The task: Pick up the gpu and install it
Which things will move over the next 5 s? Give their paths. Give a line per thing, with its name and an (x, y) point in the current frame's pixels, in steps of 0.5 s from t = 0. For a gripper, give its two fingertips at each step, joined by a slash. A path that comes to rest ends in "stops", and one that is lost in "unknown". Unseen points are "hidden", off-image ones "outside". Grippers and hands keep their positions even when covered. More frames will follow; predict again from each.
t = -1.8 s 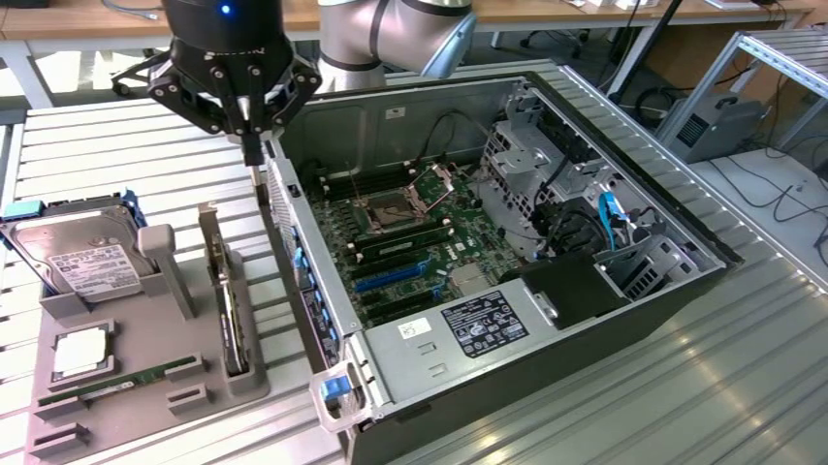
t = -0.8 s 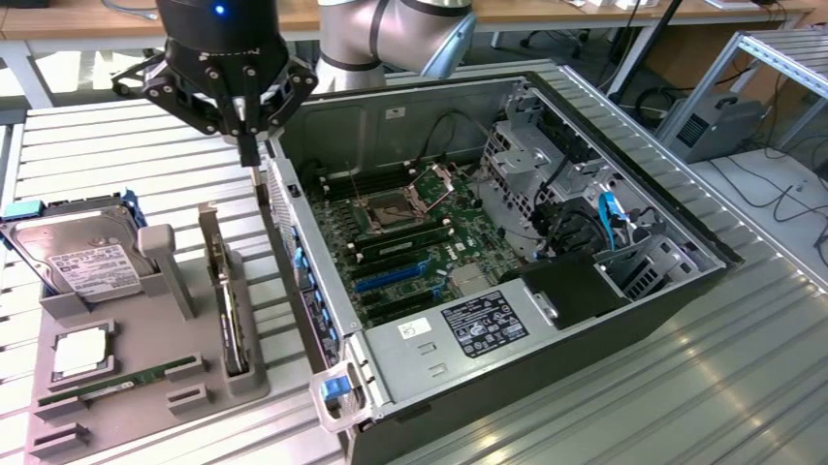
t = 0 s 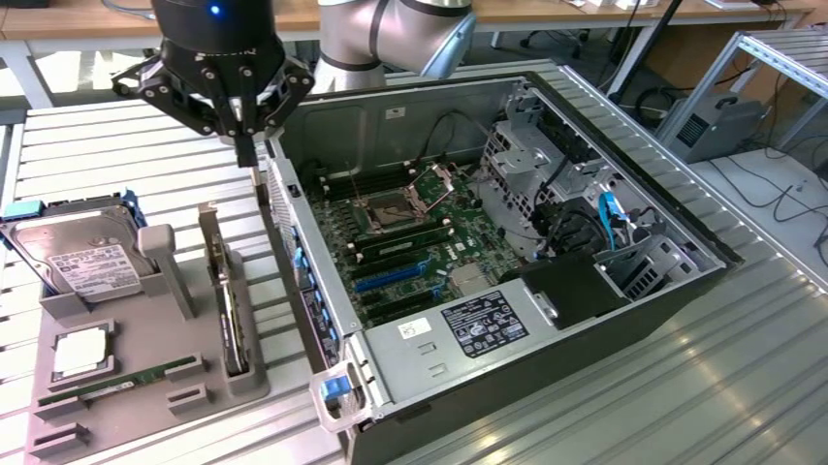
gripper: (249, 159)/(248, 159) (247, 159)/(246, 159) (245, 160)/(244, 160) (242, 160)/(242, 160) (240, 161)/(239, 161) (237, 161)/(237, 161) (235, 161)/(234, 161) (233, 162)/(233, 162) (217, 165)/(216, 165) (205, 167)/(204, 167) (204, 170)/(204, 170)

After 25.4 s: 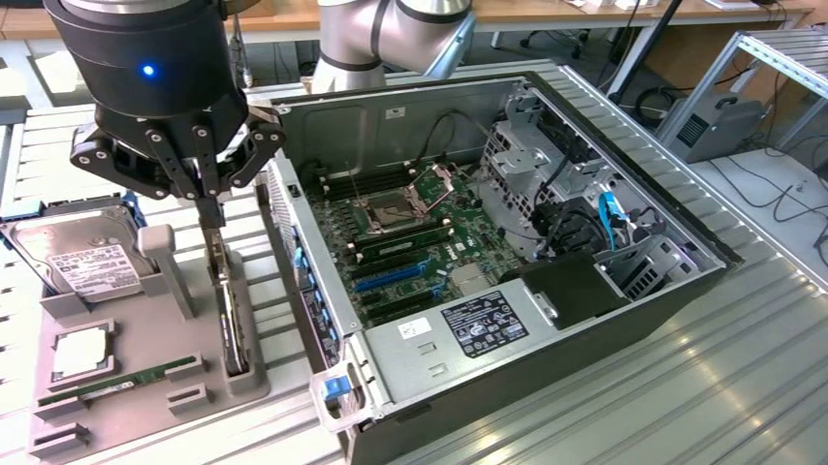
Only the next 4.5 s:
gripper: (216, 220)/(215, 220) (217, 222)/(216, 222) (217, 225)/(217, 225) (218, 226)/(217, 226) (217, 225)/(217, 225) (217, 224)/(216, 224) (224, 221)/(209, 224) (236, 218)/(195, 225) stops

